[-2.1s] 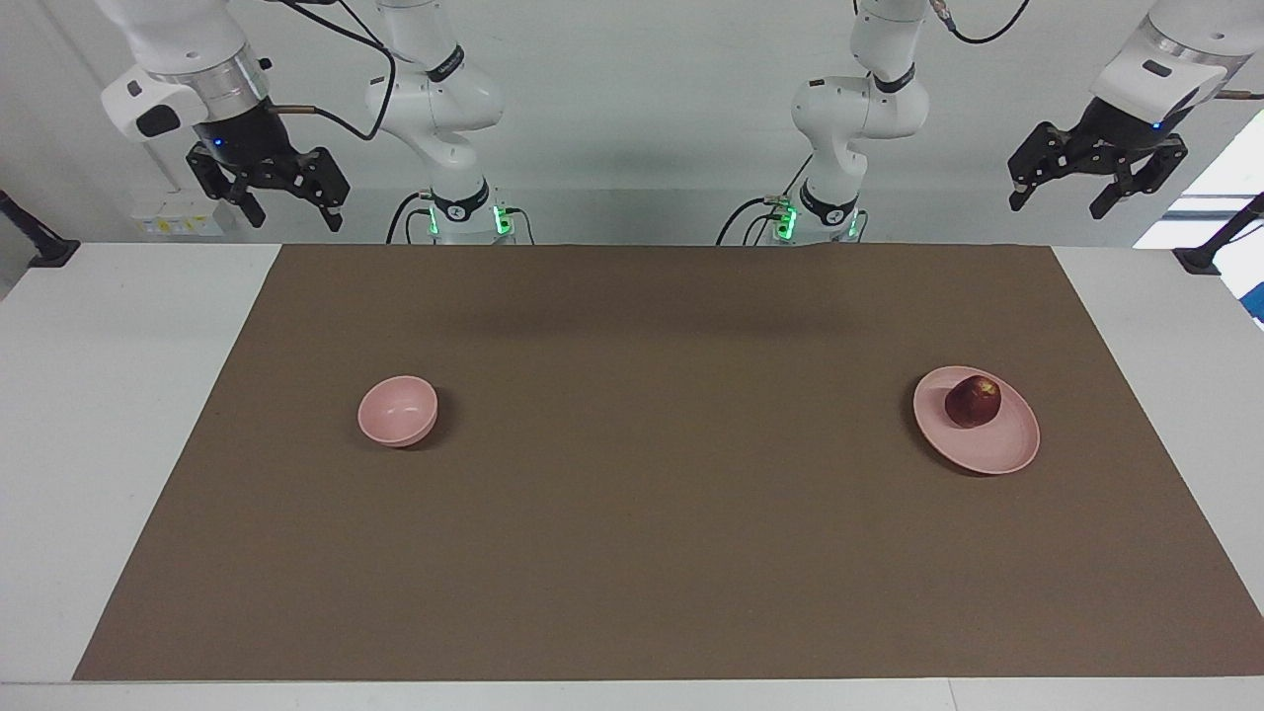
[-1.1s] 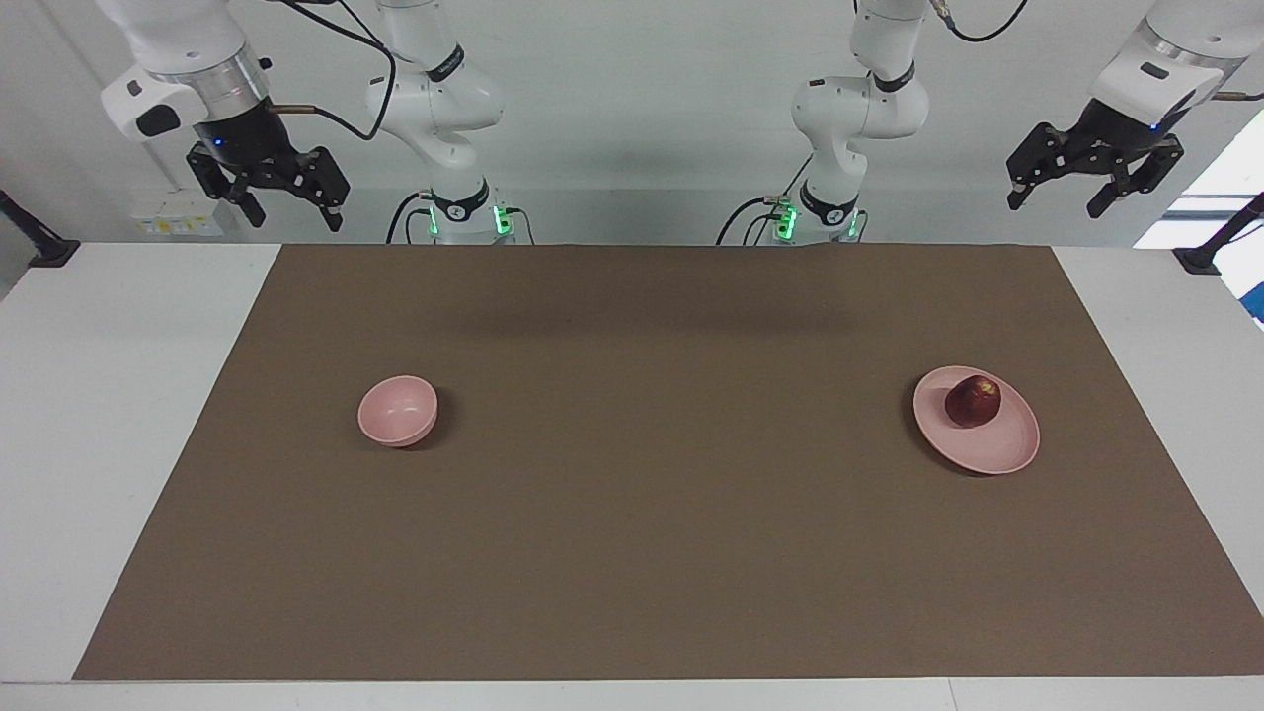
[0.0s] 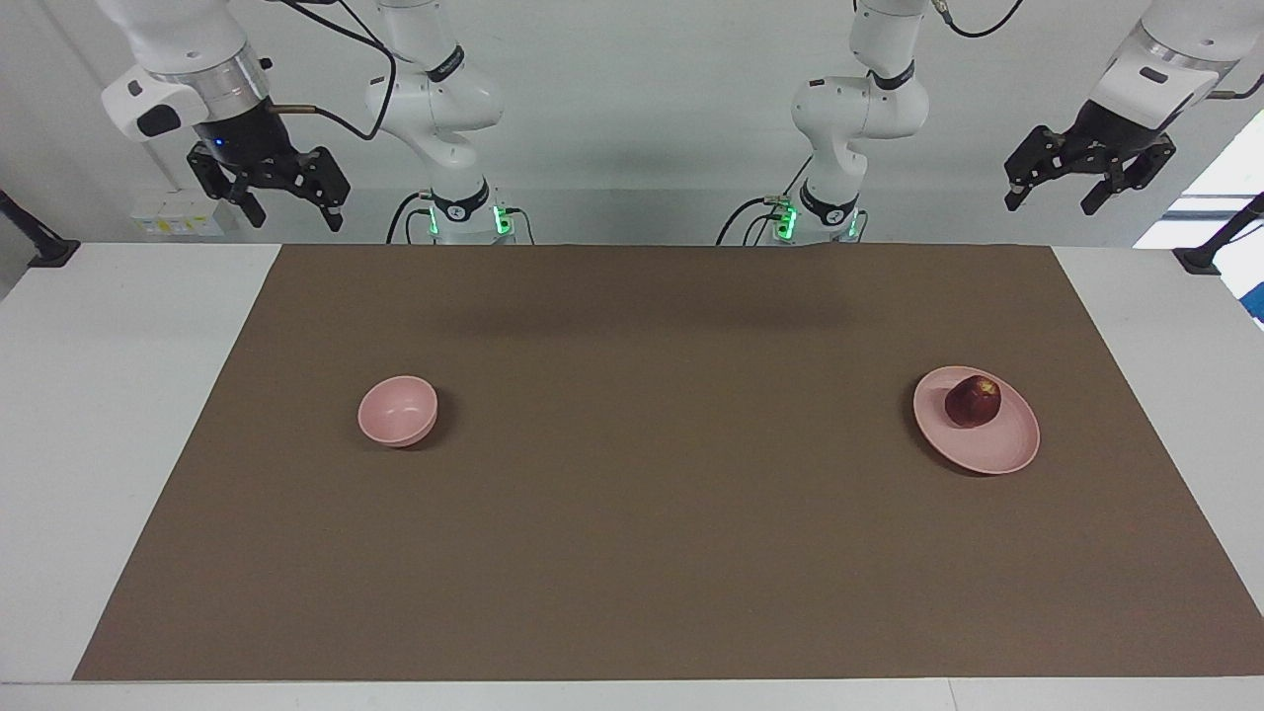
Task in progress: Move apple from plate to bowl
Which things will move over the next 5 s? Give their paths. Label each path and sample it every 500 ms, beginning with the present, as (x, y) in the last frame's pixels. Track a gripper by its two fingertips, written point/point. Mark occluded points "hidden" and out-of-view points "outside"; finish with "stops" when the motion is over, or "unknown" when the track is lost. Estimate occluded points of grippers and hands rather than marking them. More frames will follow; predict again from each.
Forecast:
dark red apple: (972, 401) (972, 401) (972, 401) (972, 401) (972, 401) (972, 402) (972, 404) (951, 393) (883, 358) (790, 330) (739, 311)
robot's left gripper: (1014, 206)/(1085, 209) (1000, 239)/(1067, 242) (970, 308)/(1031, 310) (964, 361)/(1022, 361) (958, 394)/(1013, 392) (954, 395)/(1004, 394) (957, 399)/(996, 399) (946, 393)/(984, 395) (882, 345)/(916, 351) (777, 315)/(807, 327) (710, 285)/(736, 302)
robot's right gripper: (262, 221)/(334, 225) (262, 221)/(334, 225) (260, 221)/(332, 225) (260, 221)/(332, 225) (260, 221)/(332, 225) (260, 221)/(332, 225) (260, 221)/(332, 225) (261, 221)/(333, 225) (290, 228)/(358, 230) (406, 262)/(467, 269) (490, 281)/(538, 297)

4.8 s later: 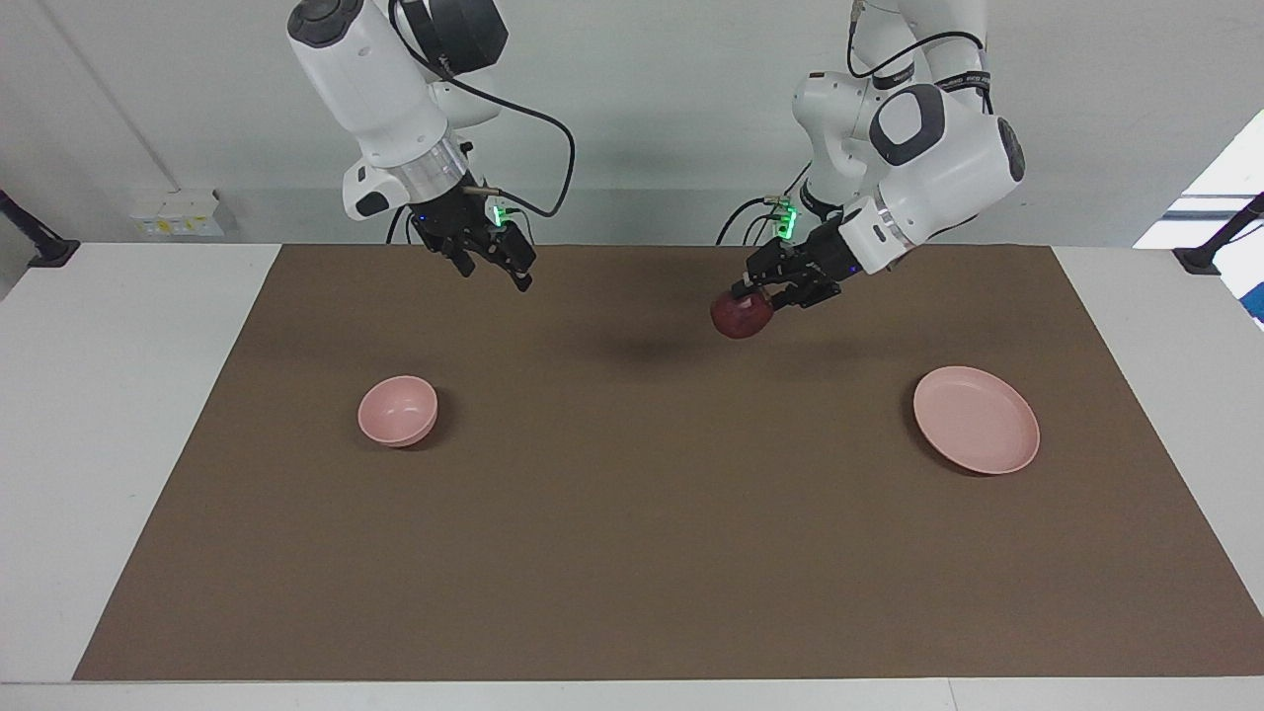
dark red apple: (741, 312) (728, 308) (681, 300) (659, 300) (659, 299) (661, 298) (662, 298) (662, 298) (663, 304) (647, 307) (574, 322)
robot's left gripper: (732, 294)/(759, 309) (682, 280)/(707, 299) (652, 280)/(677, 300) (651, 280)/(677, 300) (650, 279)/(676, 299) (650, 279)/(676, 299) (651, 280)/(676, 300) (654, 278)/(685, 301) (691, 288)/(736, 311) (795, 324)/(849, 333) (863, 340)/(923, 343)
robot's right gripper: (470, 272)/(523, 285) (540, 289)/(574, 315) (588, 283)/(604, 323) (621, 286)/(637, 326) (643, 285)/(663, 324) (644, 288)/(664, 327) (650, 292)/(666, 324) (650, 292)/(666, 324) (649, 295)/(666, 327) (598, 301)/(618, 330) (490, 334)/(526, 350)

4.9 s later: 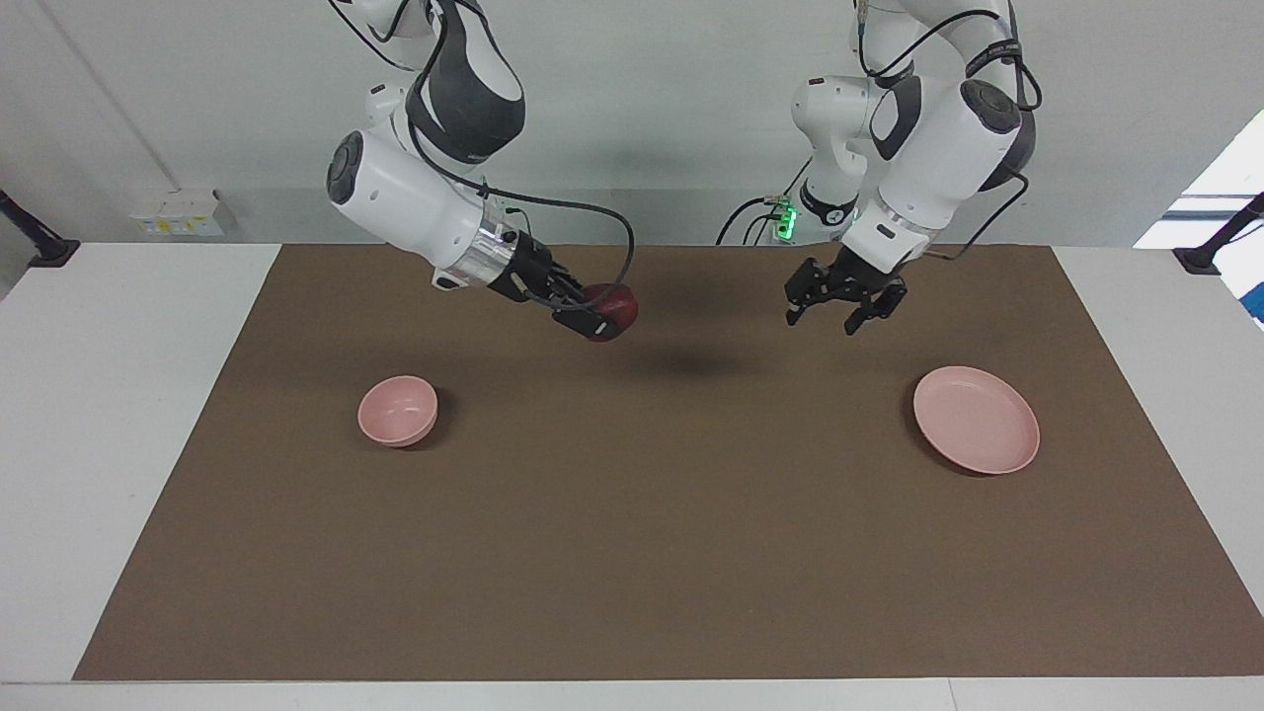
dark red apple: (608, 310) (461, 360) (406, 399) (395, 412) (392, 413) (391, 413) (393, 414) (396, 417) (400, 416) stops
robot's left gripper: (852, 339)/(911, 342) (912, 327)/(980, 332) (973, 271)/(1045, 280) (977, 239)/(1049, 247) (977, 237)/(1049, 245) (973, 230)/(1044, 238) stops
robot's right gripper: (514, 326)/(547, 344) (413, 367)/(458, 373) (372, 416)/(421, 415) (372, 417)/(419, 416) (375, 416)/(421, 415) (373, 415)/(418, 415) (374, 414)/(420, 414) (369, 413)/(424, 413) (362, 413)/(419, 413) (321, 337)/(386, 337) (252, 257)/(320, 259)

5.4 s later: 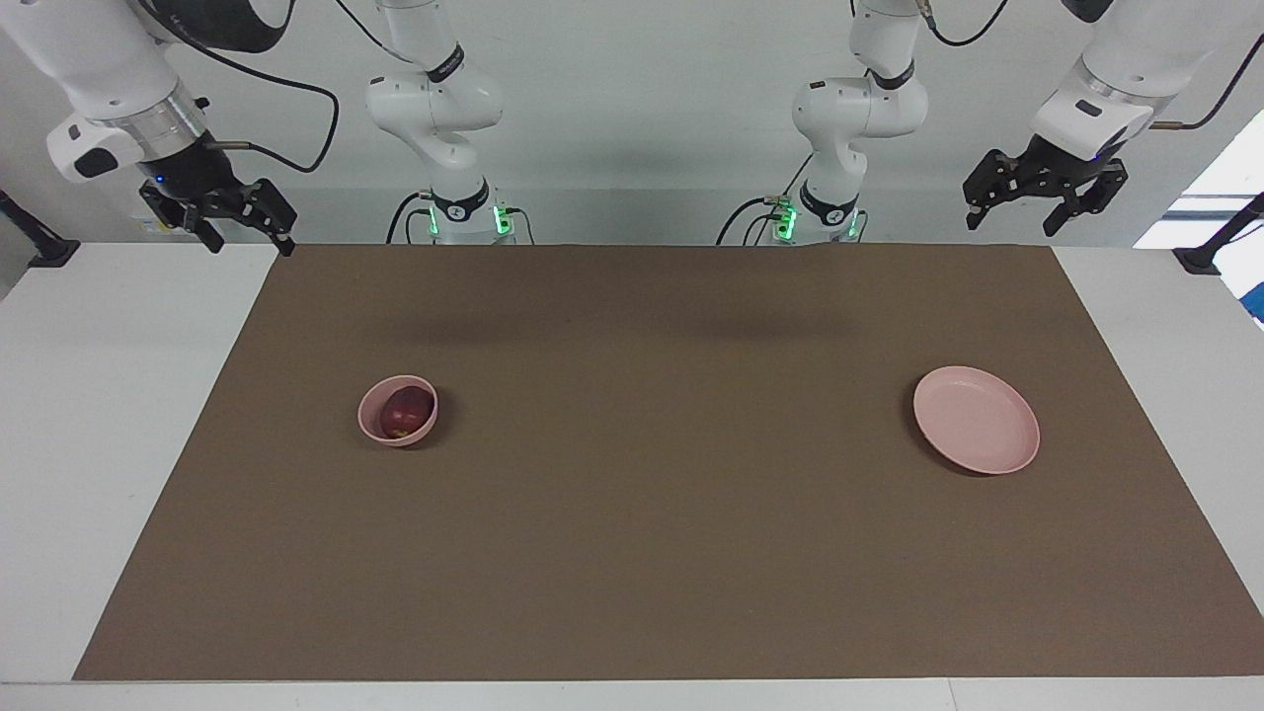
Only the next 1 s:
robot's right gripper: (220, 248)/(287, 251) (245, 220)/(317, 220) (259, 218)/(332, 217)

